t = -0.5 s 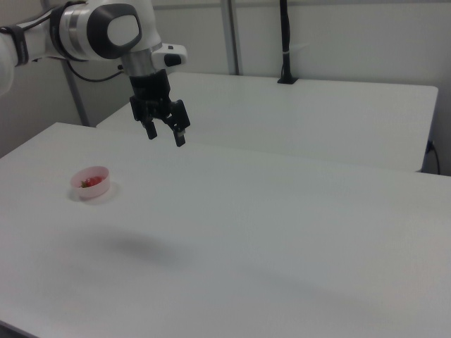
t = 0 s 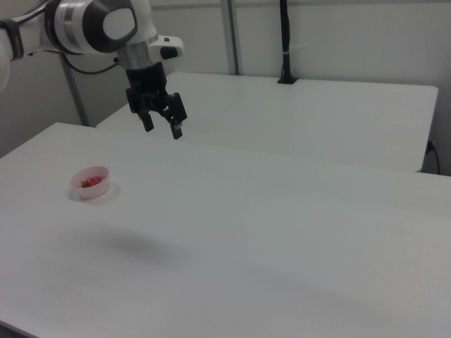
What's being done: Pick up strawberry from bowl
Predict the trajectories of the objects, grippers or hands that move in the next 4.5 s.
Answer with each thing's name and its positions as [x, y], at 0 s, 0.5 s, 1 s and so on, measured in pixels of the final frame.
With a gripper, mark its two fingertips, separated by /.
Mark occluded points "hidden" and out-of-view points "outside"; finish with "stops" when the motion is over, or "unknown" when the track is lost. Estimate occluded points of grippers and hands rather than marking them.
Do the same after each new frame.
red strawberry: [92, 183] [92, 183] [92, 183] [92, 183] [91, 183] [91, 182] [92, 187] [102, 214] [111, 240] [117, 256]
black robot gripper: [149, 130]/[178, 137] [122, 137]/[149, 144] [96, 145]/[120, 152] [76, 156]/[99, 162] [83, 173]/[100, 179] [85, 176]/[99, 181] [87, 183]/[99, 187] [95, 210]/[110, 213] [103, 237]/[121, 239] [108, 253]/[127, 254]

